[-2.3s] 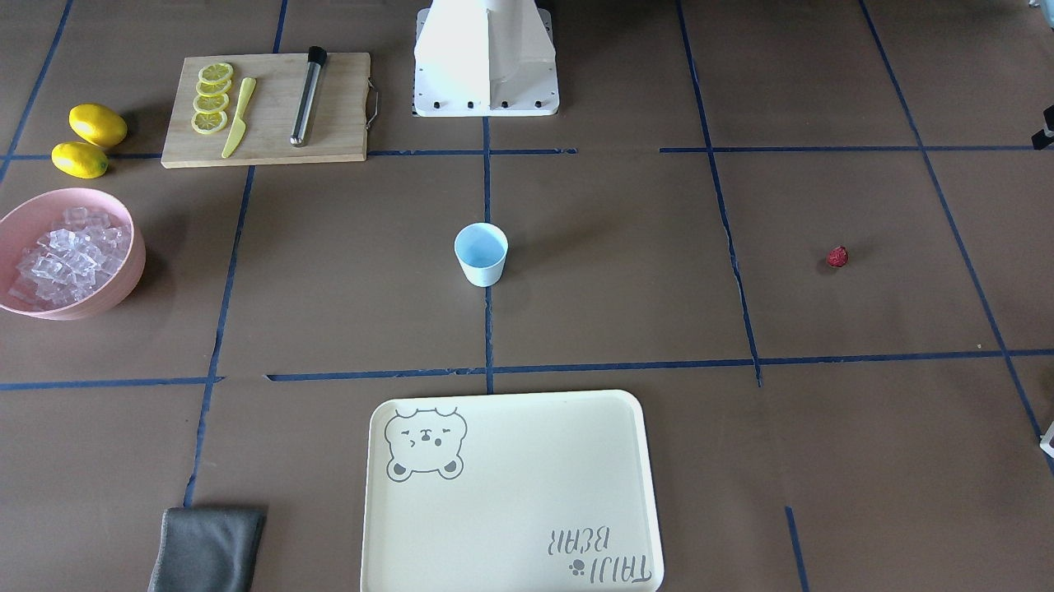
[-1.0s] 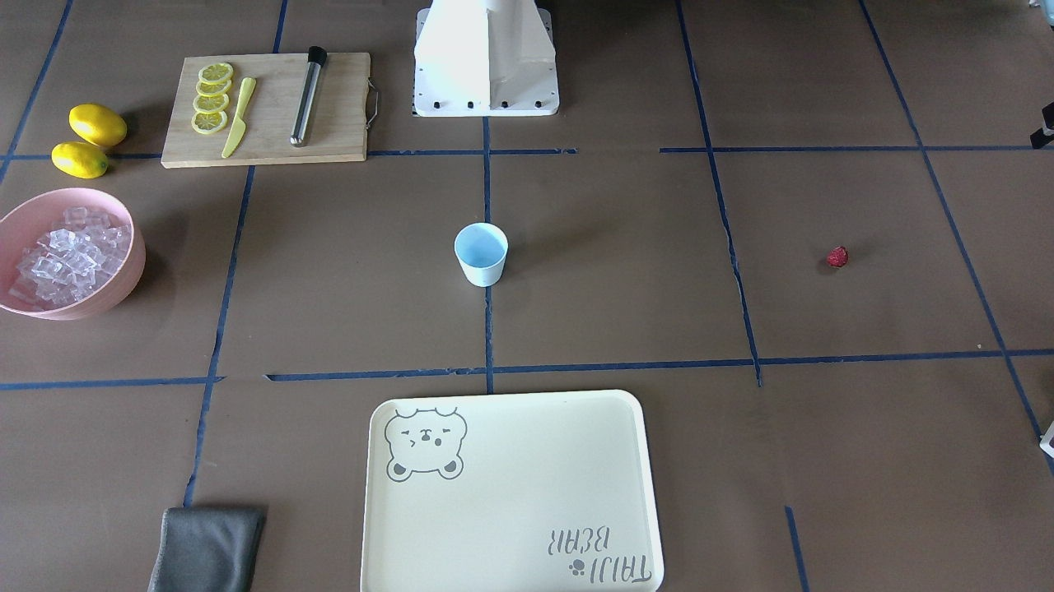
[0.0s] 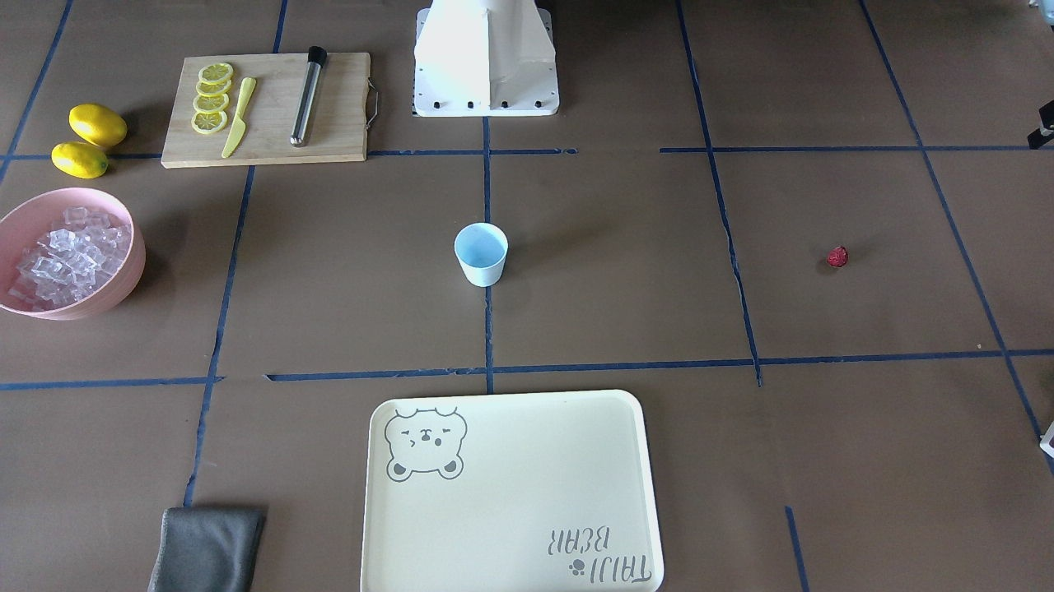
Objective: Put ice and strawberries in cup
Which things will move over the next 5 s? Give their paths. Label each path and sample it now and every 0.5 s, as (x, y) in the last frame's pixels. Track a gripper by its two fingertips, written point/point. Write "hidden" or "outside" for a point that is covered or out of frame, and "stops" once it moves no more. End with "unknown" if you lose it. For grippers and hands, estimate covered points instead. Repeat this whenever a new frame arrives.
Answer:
clear ice cube: (61, 240) (61, 240) (61, 240) (61, 240) (61, 240) (58, 242) (54, 245) (49, 249) (136, 238) (281, 218) (382, 212)
robot's right gripper: outside (29, 210)/outside (81, 220)/(17, 235) (89, 226)/(32, 240) (86, 231)/(45, 240) (77, 233)/(61, 237) (28, 230)/(10, 234) (34, 240)/(15, 245) (155, 252)/(135, 257) (330, 212)/(311, 215) (451, 204)/(433, 206)

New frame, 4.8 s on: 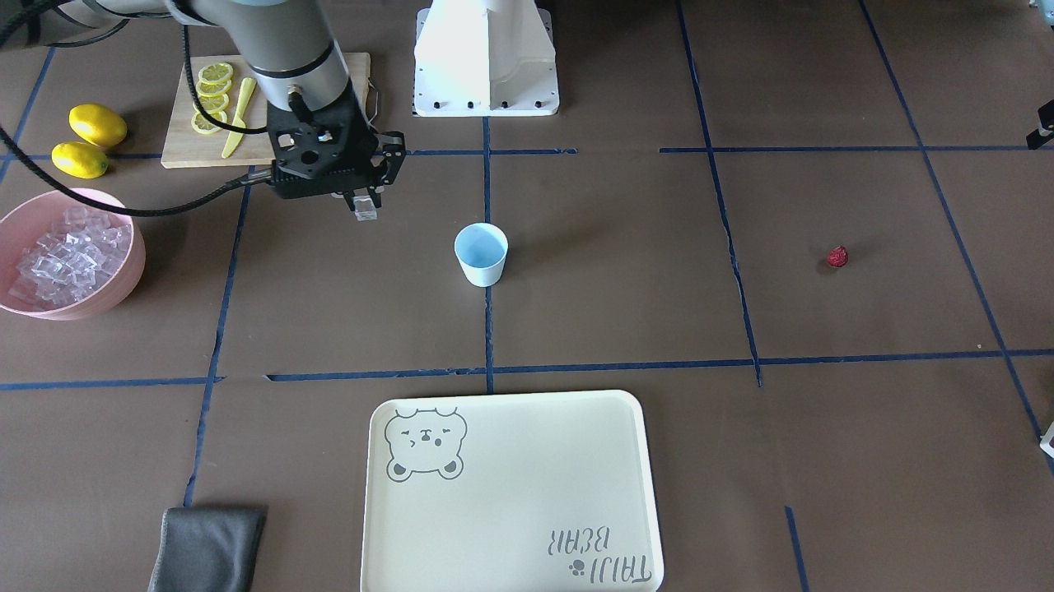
clear ice cube: (364, 207) (407, 219) (449, 230) (481, 238) hidden hidden hidden hidden hidden hidden hidden
robot's right gripper: (409, 201)/(391, 203) (477, 219)/(460, 221) (488, 234)/(472, 235) (492, 232)/(477, 234) (514, 227)/(462, 233) (517, 226)/(456, 233) (473, 230)/(404, 237) (326, 251)/(249, 267) (172, 245)/(90, 271) (44, 222)/outside (62, 225)/outside

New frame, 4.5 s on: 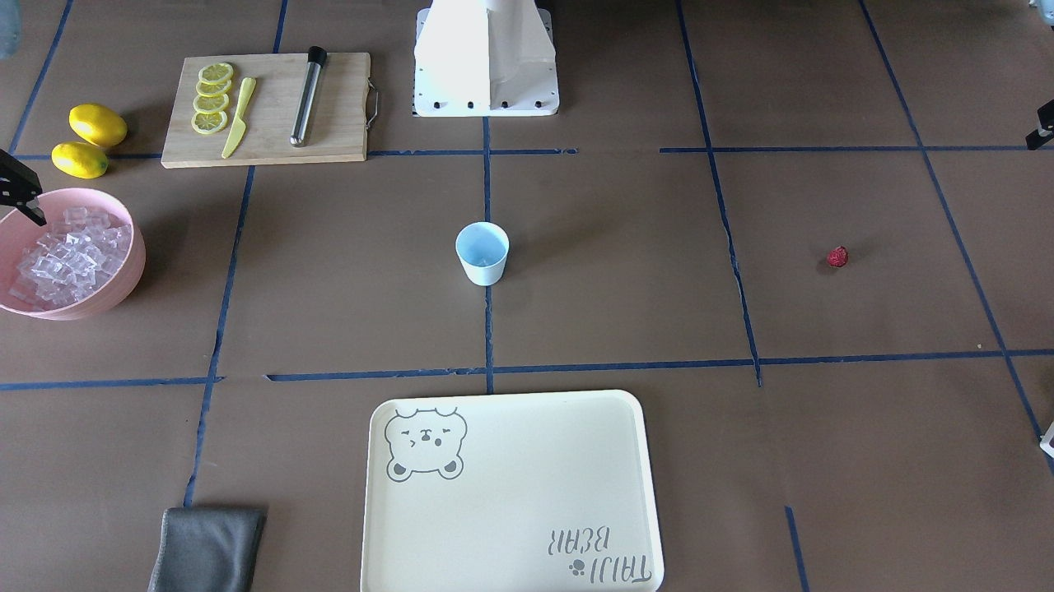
clear ice cube: (84, 263) (84, 263) (84, 263) (84, 263) (84, 263) (84, 263) (85, 264) (85, 264) (77, 264) (50, 263) hidden
robot's right gripper: (43, 222)/outside (64, 225)/outside (107, 242)/(43, 279) (112, 248)/(50, 284) (114, 251)/(53, 285) (115, 251)/(58, 284) (109, 251)/(61, 278) (100, 259)/(79, 271) (97, 259)/(76, 271) (57, 253)/(32, 264) (6, 229)/outside

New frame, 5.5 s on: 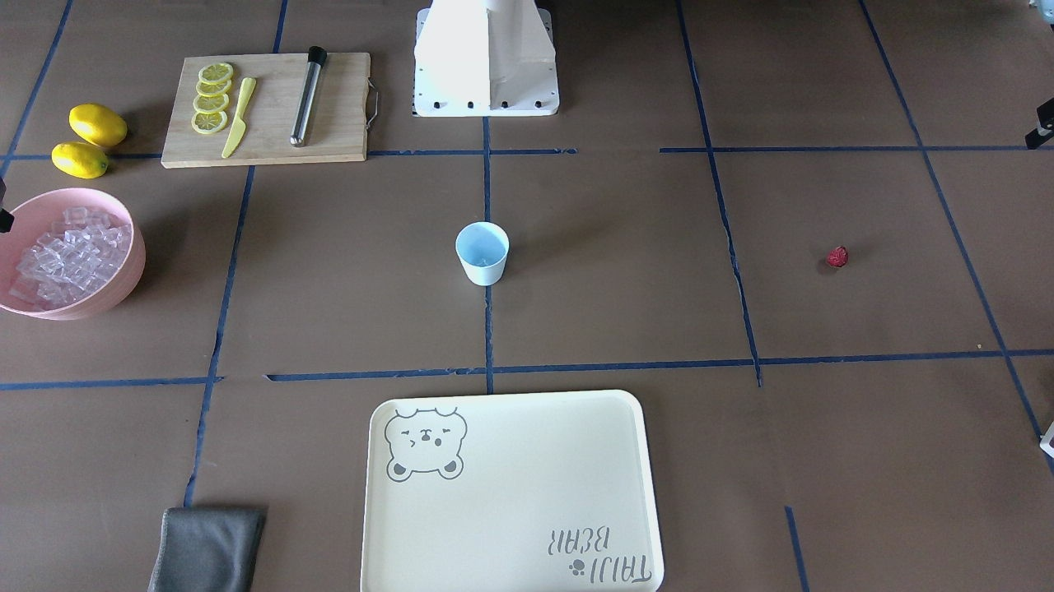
clear ice cube: hidden hidden (341, 208) (387, 214) (432, 221) (475, 228) (479, 244) (483, 257) stops
robot's right gripper: (22, 228)/outside (200, 228)/(174, 230) (384, 211)/(359, 213) (479, 214)/(455, 214) (489, 225)/(466, 224) (487, 231)/(465, 230) (495, 230)/(459, 228) (509, 225)/(448, 222) (492, 228)/(426, 227) (367, 231)/(295, 242) (193, 230)/(116, 251)

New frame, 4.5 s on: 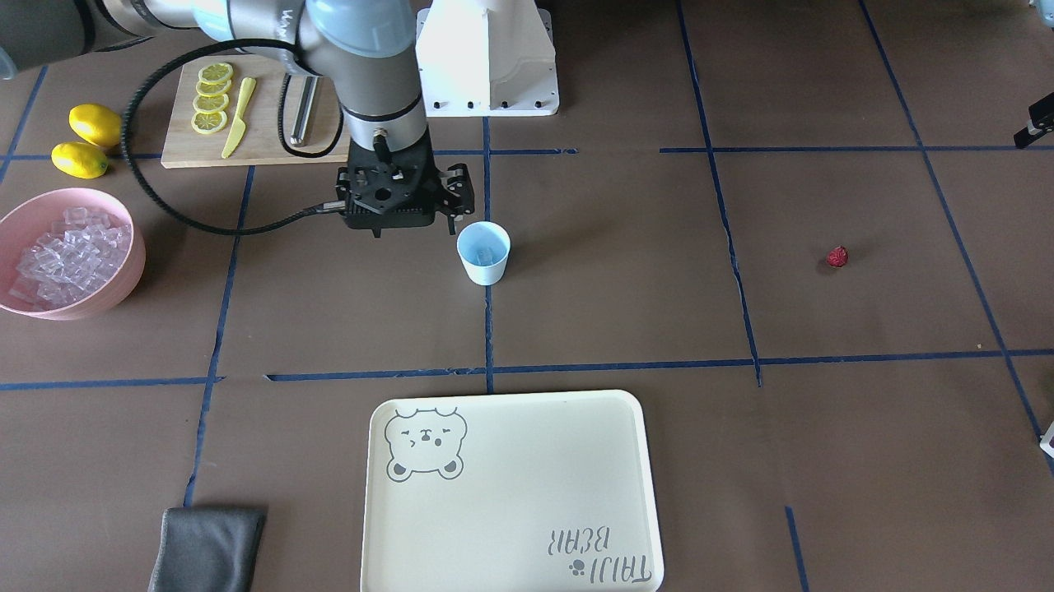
clear ice cube: (49, 263) (49, 263) (49, 263) (49, 263) (49, 263) (49, 263) (49, 263) (49, 263) (49, 262) (38, 260) (17, 260)
robot's right gripper: (363, 231)/(290, 242) (189, 230)/(112, 251) (112, 218)/(39, 241) (91, 231)/(23, 254) (84, 242)/(17, 266) (74, 246)/(10, 268) (73, 249)/(10, 270) (81, 249)/(21, 270) (74, 255)/(40, 267) (68, 259)/(50, 266) (37, 261)/(17, 267)

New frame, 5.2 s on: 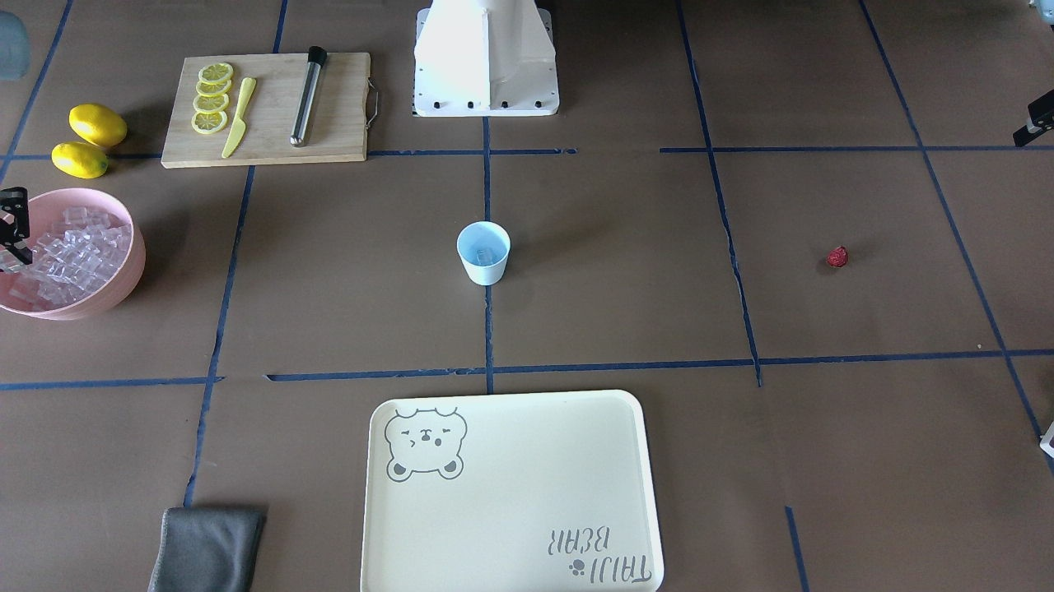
clear ice cube: (8, 260) (156, 249) (303, 238) (420, 230) (453, 228) (483, 228) (485, 241) (487, 252) stops
robot's right gripper: (31, 262)/(10, 267) (139, 272)/(119, 275) (369, 242)/(351, 243) (490, 237)/(473, 237) (497, 232)/(480, 231) (494, 232)/(476, 232) (510, 230)/(459, 230) (494, 250)/(427, 252) (357, 297)/(281, 310) (109, 319)/(21, 346) outside

